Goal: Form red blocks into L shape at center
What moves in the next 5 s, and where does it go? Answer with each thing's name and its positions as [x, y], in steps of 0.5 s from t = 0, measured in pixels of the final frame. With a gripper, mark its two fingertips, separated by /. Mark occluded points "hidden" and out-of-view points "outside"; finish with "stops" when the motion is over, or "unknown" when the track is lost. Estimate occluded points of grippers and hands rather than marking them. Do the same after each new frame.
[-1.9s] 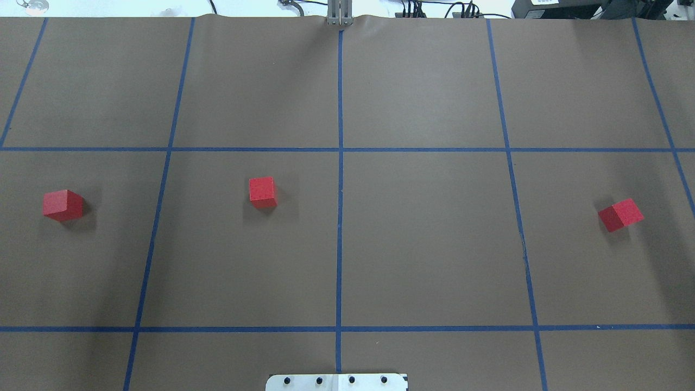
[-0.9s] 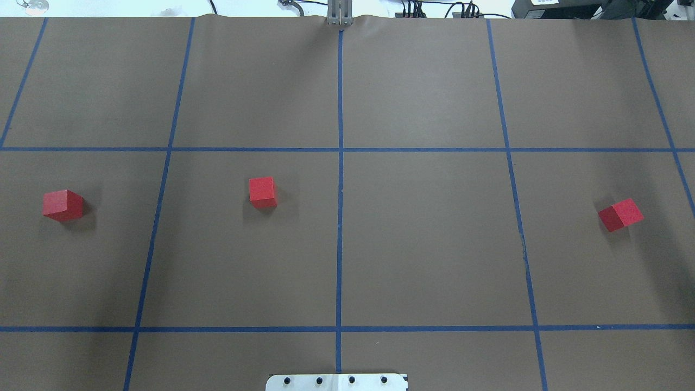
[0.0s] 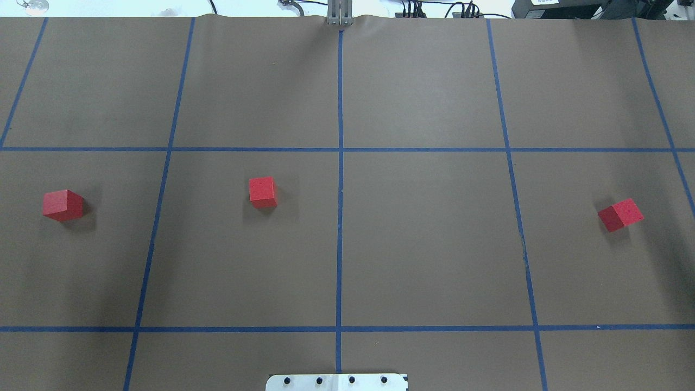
red cube: [620, 215] [620, 215] [620, 215] [620, 215] [620, 215] [616, 214] [597, 200] [531, 183] [452, 182] [403, 201] [353, 221]
robot's right gripper: outside [657, 169]/[693, 160] [623, 192]/[658, 185] [612, 206]/[648, 197] [610, 212]/[642, 204] [611, 218]/[631, 212] [599, 210]/[619, 204] [531, 170]/[553, 167] [417, 180]/[442, 181] [355, 206]/[378, 207] [334, 219]/[357, 221]

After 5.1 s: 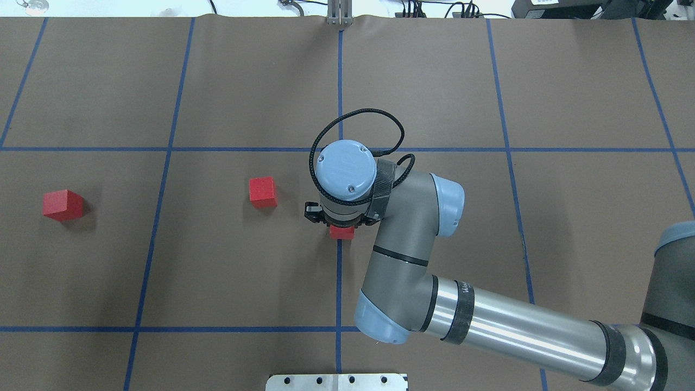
robot's left gripper: outside outside outside outside outside outside [98, 117]/[132, 130] [185, 172]/[222, 176] [228, 196]/[269, 198] [249, 197]/[289, 199] [246, 190]/[285, 195]
robot's right gripper: [331, 222]/[355, 223] [327, 230]/[350, 231] [325, 232]/[352, 233] [319, 223]/[360, 225] [376, 162]/[421, 167] [499, 111]/[543, 108] [624, 105]/[668, 97] [687, 117]/outside [693, 123]/outside stops

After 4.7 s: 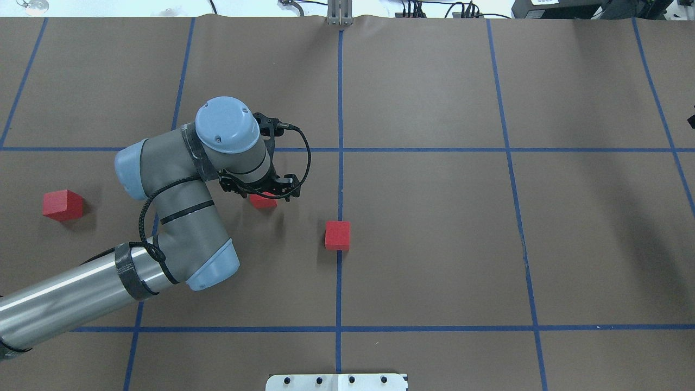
red cube: [263, 192] [263, 192] [263, 192] [269, 192] [288, 191] [307, 189] [328, 198] [336, 207] stops
robot's left gripper: [248, 194]/[287, 198] [245, 189]/[284, 192] [241, 189]/[280, 191] [246, 192]/[275, 193] [255, 189]/[278, 190] [288, 185]/[311, 186] [320, 197]/[343, 198] [326, 206]/[349, 208] [326, 208]/[349, 210] stops

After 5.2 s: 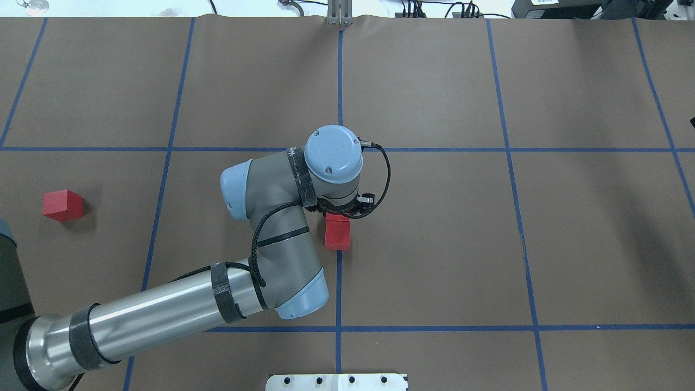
robot's left gripper: [327, 212]/[350, 213] [327, 212]/[350, 214] [327, 213]/[350, 214] [327, 213]/[350, 214] [327, 213]/[350, 215] [327, 213]/[350, 215] [327, 213]/[351, 215] [323, 213]/[354, 215] [316, 207]/[357, 211] [272, 180]/[314, 191] [144, 163]/[181, 184]

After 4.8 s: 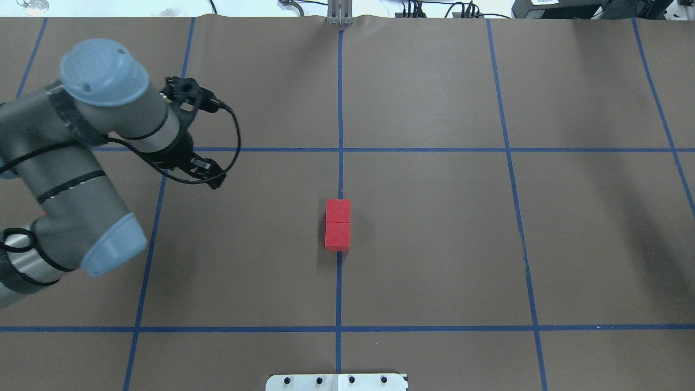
red cube: hidden hidden [63, 205] [63, 205] [63, 205] [63, 205] [63, 205] [64, 205] [87, 195] [149, 168] [236, 158]
robot's left gripper: [182, 167]/[221, 185] [83, 163]/[112, 191] [48, 166]/[60, 203] [50, 176]/[50, 215] [51, 181]/[51, 218] [52, 182]/[54, 218] [52, 185]/[54, 220] [55, 192]/[57, 221] [80, 193]/[80, 213] [148, 155]/[150, 174] [231, 148]/[233, 168]

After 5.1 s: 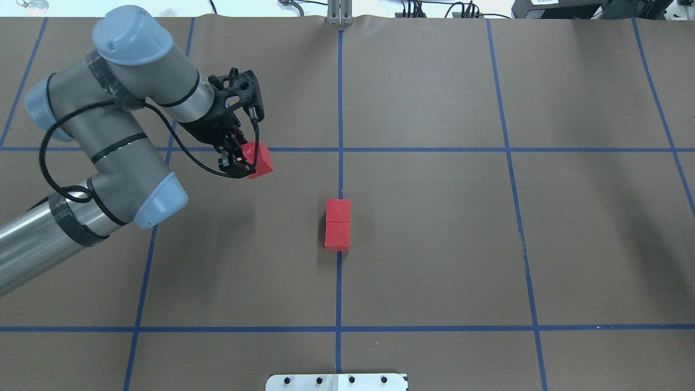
red cube: [256, 160] [294, 190] [305, 199] [314, 206] [320, 212] [320, 213] [319, 214] [319, 215] [318, 216] [316, 219] [317, 222]
robot's left gripper: [245, 151]/[248, 172] [287, 177]/[288, 200] [301, 198]/[301, 221] [315, 200]/[315, 223] [315, 201]/[316, 224] [314, 203]/[315, 225] [315, 206]/[316, 228] [316, 207]/[316, 229] [313, 206]/[313, 228] [311, 208]/[311, 230] [311, 211]/[312, 234]

